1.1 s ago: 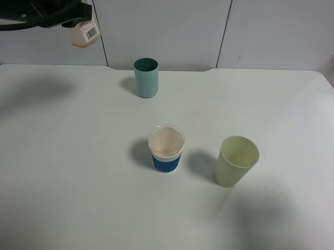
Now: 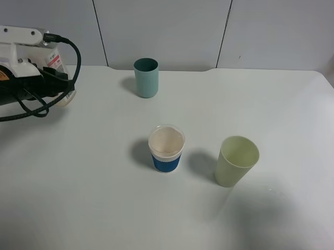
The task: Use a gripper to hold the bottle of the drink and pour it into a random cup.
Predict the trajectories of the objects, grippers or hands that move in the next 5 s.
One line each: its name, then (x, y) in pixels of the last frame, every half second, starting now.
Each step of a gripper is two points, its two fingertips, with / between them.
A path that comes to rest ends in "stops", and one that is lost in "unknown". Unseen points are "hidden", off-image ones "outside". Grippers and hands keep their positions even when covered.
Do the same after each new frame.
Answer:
clear plastic drink bottle: (53, 73) (67, 89) (78, 97) (84, 104) (87, 107) (89, 108) stops
black robot gripper: (72, 85)/(58, 74) (84, 104)/(73, 92) (92, 114)/(83, 101) (96, 124)/(90, 109) (101, 127)/(91, 110) (107, 123)/(89, 106) (110, 116)/(83, 99) (105, 102)/(73, 86) (84, 76)/(43, 61) outside outside

